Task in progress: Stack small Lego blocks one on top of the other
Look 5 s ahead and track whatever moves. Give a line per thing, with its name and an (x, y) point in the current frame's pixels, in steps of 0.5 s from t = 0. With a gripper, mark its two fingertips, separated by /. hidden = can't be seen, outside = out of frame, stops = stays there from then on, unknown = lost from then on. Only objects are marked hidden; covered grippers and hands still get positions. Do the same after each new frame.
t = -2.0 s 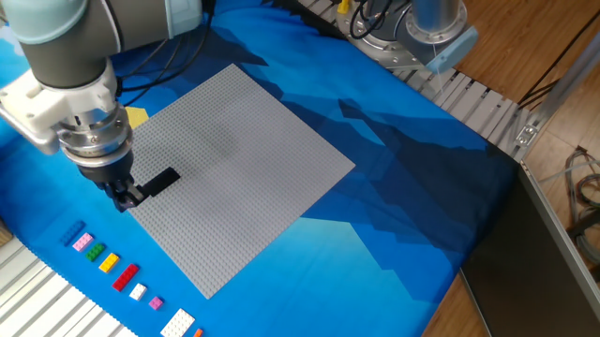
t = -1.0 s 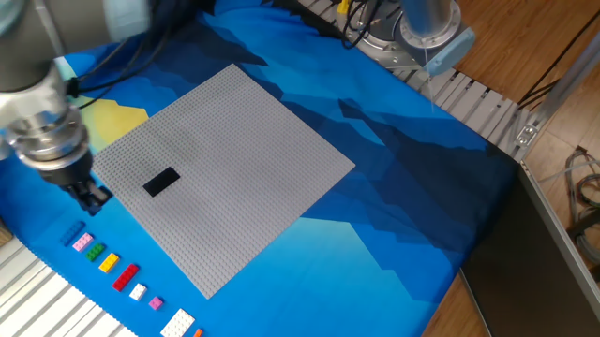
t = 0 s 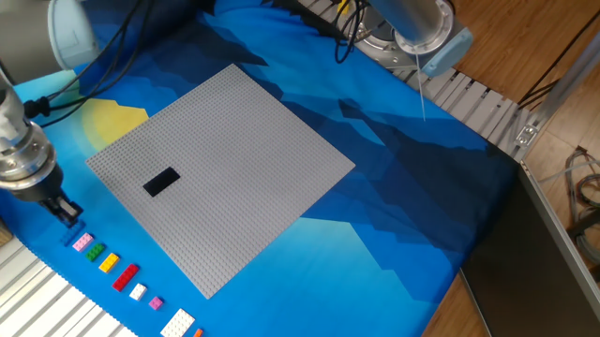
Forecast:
gripper: (74, 225)/(65, 218) (73, 231)/(62, 224) (74, 235)/(63, 228) (75, 235)/(63, 228) (75, 235)/(64, 228) (76, 235)/(64, 228) (78, 236)/(66, 229) (78, 236)/(66, 229) (79, 237)/(68, 231) (76, 236)/(73, 234) (73, 231)/(73, 231)

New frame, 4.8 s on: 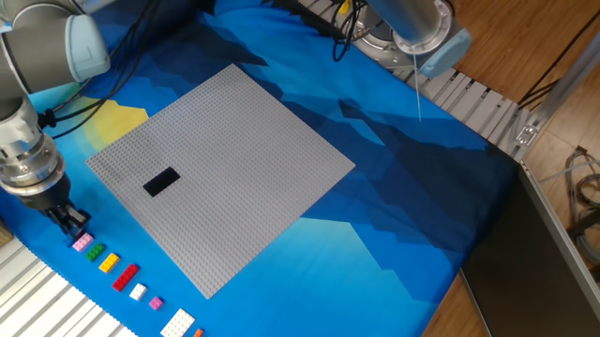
blue Lego brick: (78, 237) (72, 223) (86, 196) (106, 189) (116, 186) (122, 187) (127, 187) (138, 181) (145, 178) stops
gripper: (75, 234)/(74, 234) (70, 220)/(70, 219) (88, 193)/(88, 193) (112, 183)/(112, 183) (114, 187)/(114, 186) (119, 187)/(119, 187) (131, 184)/(131, 183) (141, 178)/(141, 177) (149, 178)/(149, 177) stops

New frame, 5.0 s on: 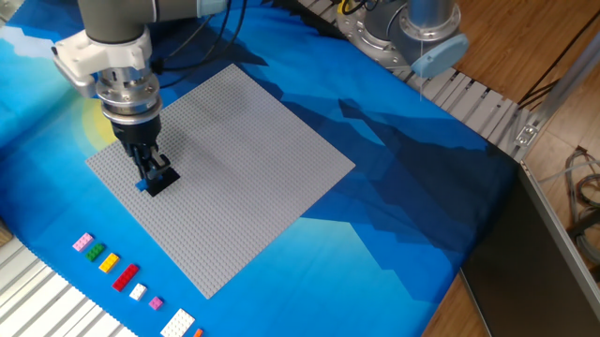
blue Lego brick: (148, 181) (150, 178) (153, 179) (156, 181) (157, 182) (156, 183) (153, 185) (152, 184) (156, 181) (162, 178) (167, 175)
gray Lego baseplate: (220, 173) (220, 173) (220, 173) (220, 173) (220, 173) (220, 174) (220, 175) (220, 174) (223, 171) (228, 168) (233, 165)
black Lego plate: (161, 182) (161, 182) (161, 182) (161, 182) (161, 182) (161, 182) (161, 183) (161, 182) (164, 179) (170, 176) (175, 173)
gripper: (150, 180)/(150, 180) (153, 177)/(153, 177) (160, 177)/(159, 176) (160, 179)/(160, 179) (160, 181)/(159, 180) (158, 183)/(158, 182) (154, 185)/(154, 184) (158, 180)/(157, 179) (166, 176)/(166, 175) (173, 173)/(173, 172) (175, 170)/(174, 170)

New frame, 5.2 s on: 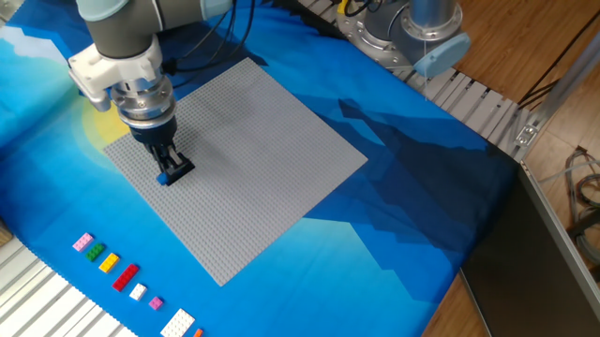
gripper: (174, 171)/(174, 171) (171, 173)/(166, 167) (171, 177)/(160, 167) (172, 181)/(157, 167) (174, 183)/(155, 168) (176, 183)/(156, 169) (172, 178)/(161, 169) (167, 171)/(163, 168) (164, 168)/(163, 168) (165, 173)/(165, 172) (164, 174)/(164, 174)

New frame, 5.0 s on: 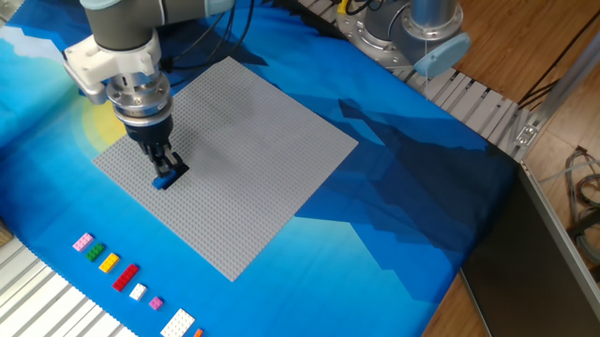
gripper: (164, 174)/(164, 174) (164, 174)/(163, 174) (162, 178)/(162, 177) (160, 186)/(160, 185) (162, 181)/(162, 180) (168, 167)/(168, 167) (176, 162)/(175, 161) (174, 162)/(174, 162) (172, 165)/(172, 165) (170, 169)/(170, 169) (169, 171)/(169, 171)

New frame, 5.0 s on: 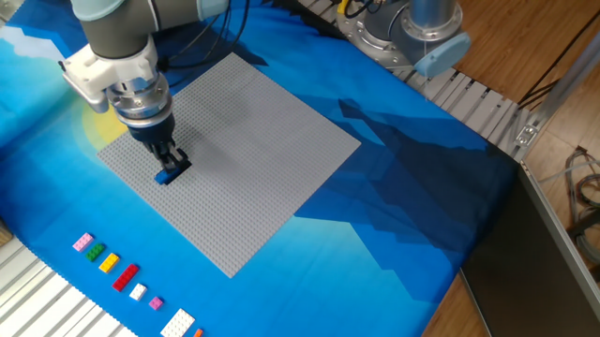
gripper: (169, 171)/(169, 171) (170, 161)/(170, 160) (170, 157)/(169, 157) (166, 160)/(166, 159) (163, 164)/(163, 164) (163, 160)/(162, 160) (160, 152)/(160, 152) (145, 163)/(145, 162) (144, 182)/(144, 182) (177, 186)/(176, 186) (178, 183)/(178, 183)

